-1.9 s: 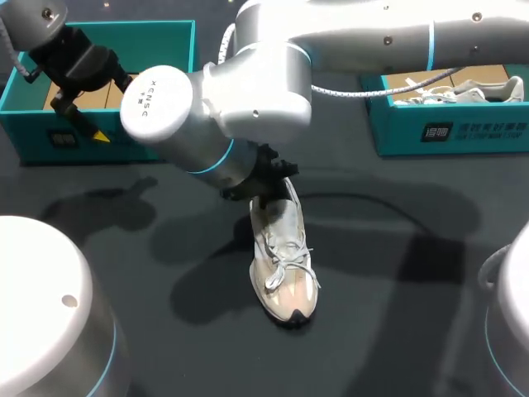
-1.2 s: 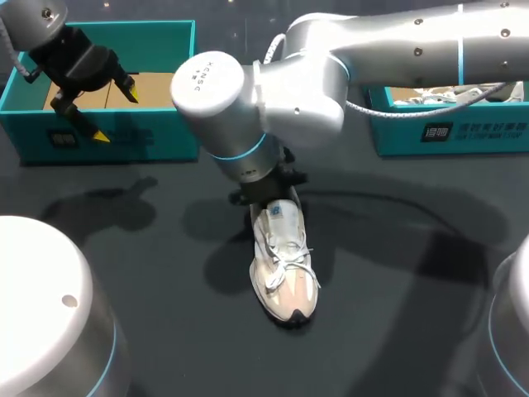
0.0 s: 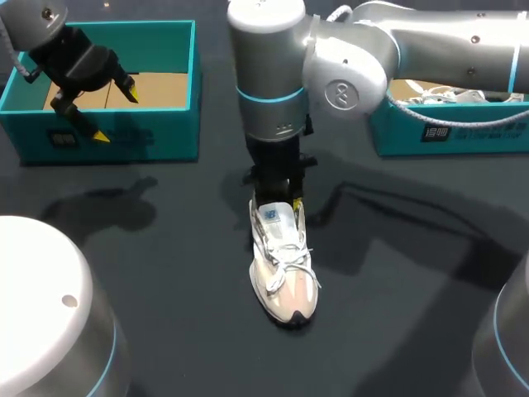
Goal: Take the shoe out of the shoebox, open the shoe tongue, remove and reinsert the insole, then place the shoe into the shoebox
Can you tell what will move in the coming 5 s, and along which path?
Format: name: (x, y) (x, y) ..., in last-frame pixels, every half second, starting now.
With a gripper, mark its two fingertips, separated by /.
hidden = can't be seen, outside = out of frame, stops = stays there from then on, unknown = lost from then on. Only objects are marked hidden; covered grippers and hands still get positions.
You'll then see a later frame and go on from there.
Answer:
robot's right gripper: (270, 216)/(289, 210) (271, 215)/(289, 209) (261, 217)/(297, 206) (262, 213)/(297, 203) (261, 213)/(299, 201) (260, 210)/(293, 201) (255, 214)/(298, 203) (257, 211)/(297, 200) (261, 210)/(290, 202) (263, 222)/(287, 216) (278, 243)/(290, 241)

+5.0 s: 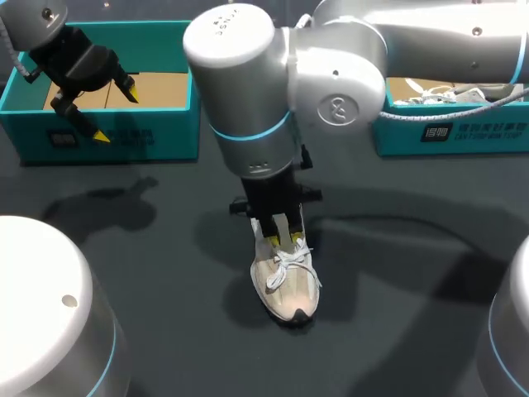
robot's right gripper: (278, 243)/(290, 241) (281, 229)/(289, 228) (275, 221)/(284, 219) (275, 223)/(284, 221) (267, 194)/(284, 183) (261, 182)/(287, 149) (270, 185)/(283, 147) (267, 185)/(272, 149) (271, 194)/(271, 159) (274, 195)/(273, 169) (272, 196)/(271, 177)

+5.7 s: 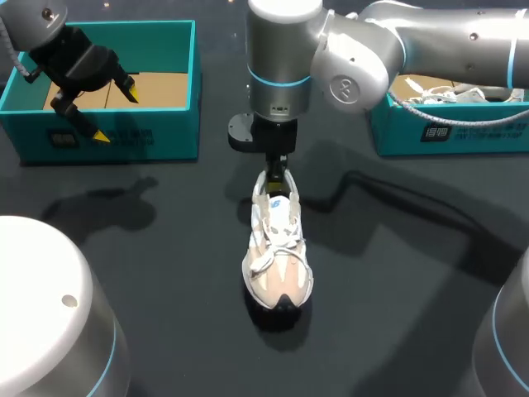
white and beige sneaker: (277, 241) (291, 219) (312, 193) (362, 155) (383, 126) (419, 81) (470, 42) (494, 32) (518, 22) (508, 26) (489, 24)
robot's right gripper: (274, 187)/(274, 182) (294, 144)/(294, 138) (310, 120)/(311, 114) (350, 85)/(350, 78) (392, 46)/(392, 39) (408, 24)/(407, 17) outside outside outside outside outside

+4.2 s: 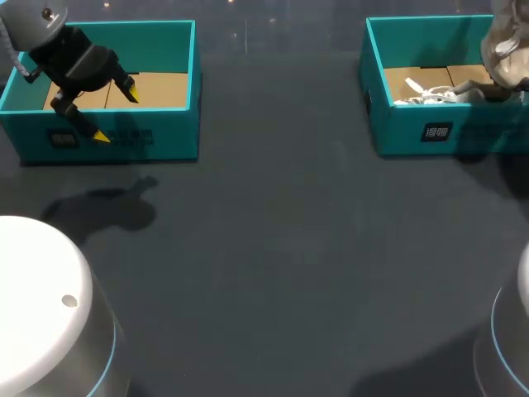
white and beige sneaker: (519, 22) (501, 29) (481, 21) (467, 7) (463, 20) (459, 32) (455, 39) (451, 42) (450, 47) (448, 53) (447, 60)
robot's right gripper: outside outside outside outside outside (527, 11)/outside (522, 24)/(527, 21) (515, 27)/(522, 24) (507, 37)/(514, 35) (505, 47)/(512, 45) (501, 52)/(507, 50)

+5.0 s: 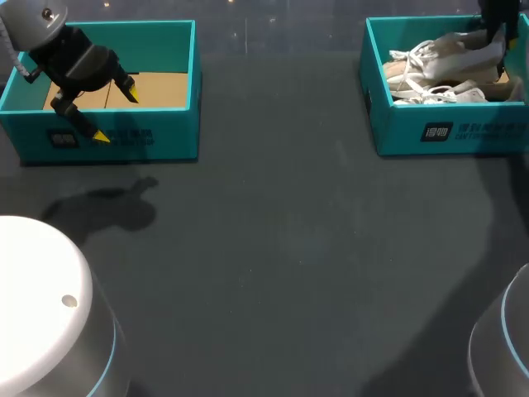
robot's left gripper: (133, 105)/(108, 140) (133, 105)/(108, 140) (133, 105)/(108, 140) (133, 105)/(108, 140) (133, 105)/(108, 140) (133, 105)/(108, 140) (133, 105)/(108, 140) (133, 105)/(108, 140) (133, 105)/(108, 140) (133, 105)/(108, 140) (115, 83)/(101, 118)
robot's right gripper: (501, 52)/(507, 50) (499, 59)/(505, 57) (500, 64)/(506, 63) (498, 57)/(505, 55) (494, 61)/(501, 60) (493, 61)/(499, 59) (491, 65)/(498, 63) (484, 62)/(499, 58) (474, 58)/(511, 49) (475, 36)/(515, 26) (466, 28)/(507, 18)

